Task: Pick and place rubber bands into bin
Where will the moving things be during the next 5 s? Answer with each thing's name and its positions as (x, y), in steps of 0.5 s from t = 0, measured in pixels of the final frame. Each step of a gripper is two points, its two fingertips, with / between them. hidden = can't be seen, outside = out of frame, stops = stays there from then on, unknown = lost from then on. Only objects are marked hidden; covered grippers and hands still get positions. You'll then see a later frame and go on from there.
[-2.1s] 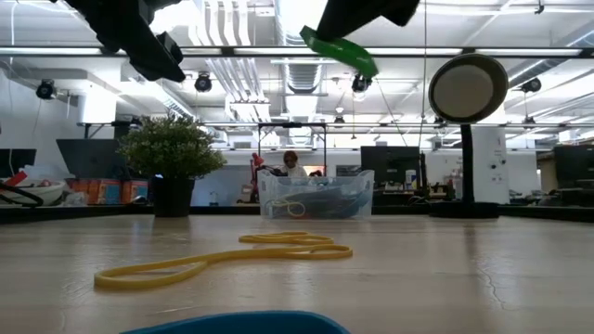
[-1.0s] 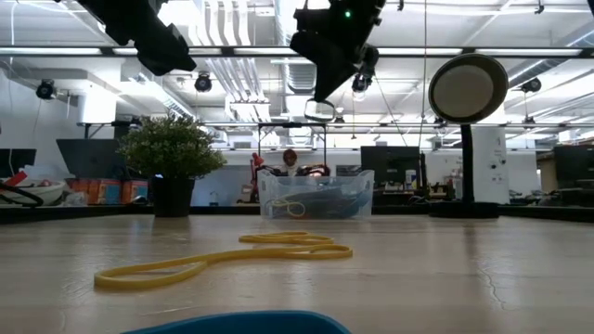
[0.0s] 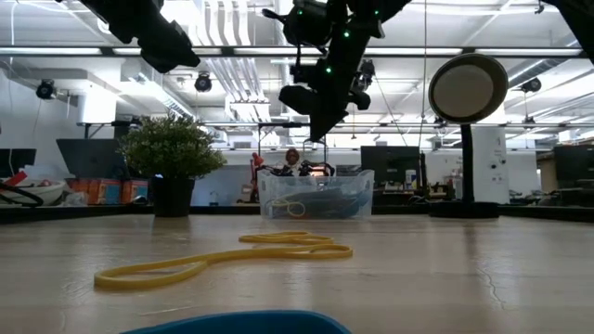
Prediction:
green rubber band: (314, 150) (316, 184) stops
robot's left gripper: (196, 62)/(187, 51) (197, 61)/(188, 49) (181, 69)/(170, 55) (122, 75)/(103, 50) (52, 85)/(8, 42) outside outside outside outside outside outside
robot's right gripper: (314, 140)/(314, 140) (311, 145)/(316, 144) (303, 115)/(306, 117) (349, 59)/(344, 67) (416, 44)/(406, 54) (459, 38)/(449, 48) (461, 50)/(452, 59) (463, 57)/(454, 66) (460, 60)/(451, 69) stops

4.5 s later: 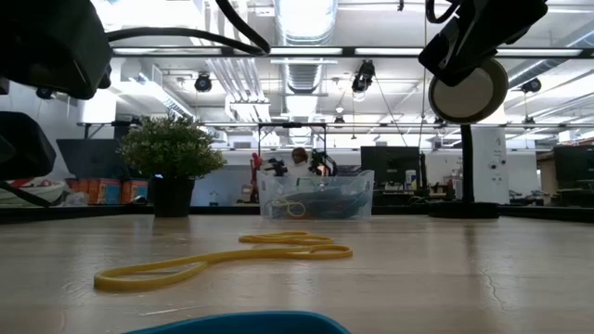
green rubber band: hidden hidden hidden hidden hidden hidden hidden (52, 204) (125, 187) (216, 165) (290, 146)
robot's left gripper: outside outside outside outside outside outside outside outside (224, 118)/(224, 118) (291, 129)/(291, 129) (299, 126)/(299, 126)
robot's right gripper: (459, 61)/(451, 68) (456, 63)/(448, 70) (455, 64)/(448, 70) (455, 64)/(448, 70) (451, 67)/(444, 73) (451, 67)/(444, 73) (453, 69)/(447, 75) (452, 69)/(446, 74) (452, 68)/(445, 74) (439, 76)/(434, 81) (429, 80)/(426, 84)

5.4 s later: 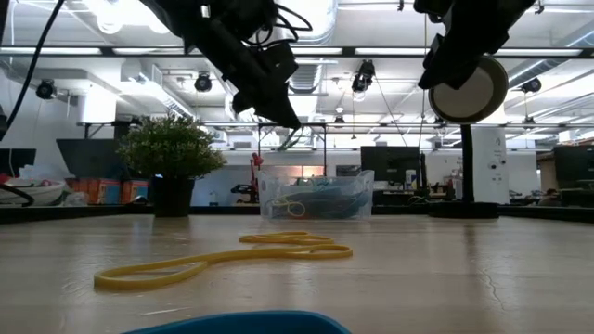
green rubber band: (291, 138) (286, 158) (300, 174) (304, 182) stops
robot's left gripper: (295, 125)/(295, 125) (293, 141)/(293, 141) (301, 155)/(302, 154) (300, 144)/(305, 141) (305, 71)/(308, 63) (288, 48)/(289, 33) (284, 49)/(286, 31) (257, 88)/(255, 77) (263, 152)/(259, 149) (267, 180)/(253, 177) (280, 202)/(264, 200)
robot's right gripper: (424, 82)/(422, 86) (403, 73)/(402, 77) (398, 72)/(397, 76) (400, 76)/(399, 80) (403, 77)/(402, 80) (404, 81)/(402, 85) (402, 79)/(401, 82) (389, 50)/(387, 56) (383, 41)/(382, 48) (390, 60)/(389, 66) (392, 65)/(391, 71)

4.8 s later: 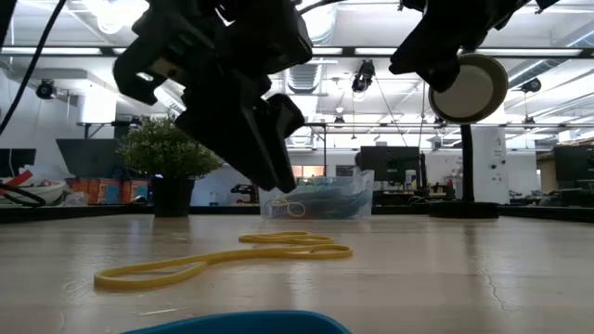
yellow rubber band: (287, 238) (287, 238) (287, 238) (287, 238) (288, 227) (291, 186) (310, 164) (298, 145) (286, 149) (296, 161) (301, 179)
robot's left gripper: (287, 187)/(272, 185) (273, 228)/(256, 229) (265, 242)/(248, 244) (254, 246)/(249, 247) (255, 224)/(255, 224) (293, 133)/(293, 133) (296, 103)/(296, 103) (303, 92)/(303, 92) (294, 106)/(294, 106) (293, 135)/(293, 135) (296, 139)/(297, 140)
robot's right gripper: (392, 65)/(391, 71) (394, 67)/(393, 73) (394, 68)/(393, 74) (394, 68)/(393, 74) (394, 68)/(393, 74) (394, 70)/(393, 76) (396, 75)/(395, 80) (401, 90)/(400, 94) stops

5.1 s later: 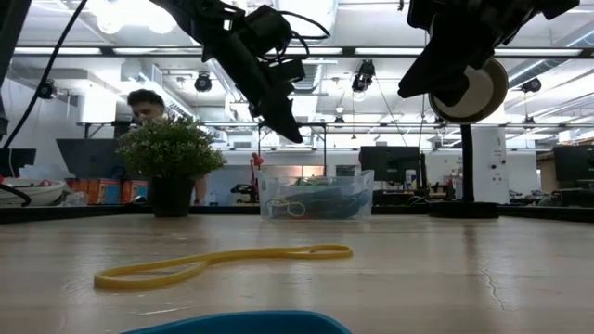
yellow rubber band: (219, 264) (219, 264) (219, 264) (219, 264) (219, 264) (219, 264) (219, 264) (223, 259) (244, 235) (264, 210) (286, 170)
robot's left gripper: (296, 139)/(297, 140) (281, 90)/(281, 85) (240, 10)/outside (189, 3)/outside (164, 21)/(157, 4) (167, 23)/(161, 6) (168, 23)/(161, 6) (167, 23)/(161, 6) (168, 23)/(162, 6) (170, 24)/(164, 8) (169, 28)/(164, 13)
robot's right gripper: (401, 90)/(400, 95) (405, 82)/(401, 89) (346, 120)/(340, 127) (264, 164)/(252, 177) (291, 223)/(279, 228) (286, 232)/(276, 235) (287, 265)/(281, 263) (303, 278)/(300, 273) (330, 281)/(330, 281) (312, 211)/(312, 211) (290, 106)/(290, 107)

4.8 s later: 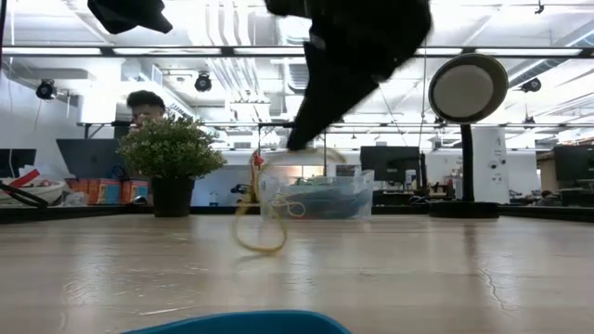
yellow rubber band: (277, 195) (299, 133) (314, 115) (321, 132) (320, 155) (315, 172) (308, 183) (304, 188) stops
robot's left gripper: (169, 27)/(163, 12) (175, 28)/(170, 12) (180, 27)/(176, 10) (186, 24)/(183, 8) (191, 20)/(189, 4) (194, 19)/(192, 2) (197, 17)/(196, 0) (197, 19)/(196, 3) (194, 28)/(190, 12) (204, 57)/(198, 45) (213, 59)/(208, 47)
robot's right gripper: (297, 154)/(297, 154) (299, 68)/(299, 68) (322, 91)/(322, 91) (329, 113)/(329, 113) (328, 136)/(328, 136) (319, 162)/(319, 162) (314, 163)/(317, 162) (312, 143)/(317, 143) (314, 83)/(317, 85) (326, 18)/(326, 25) outside/(349, 6)

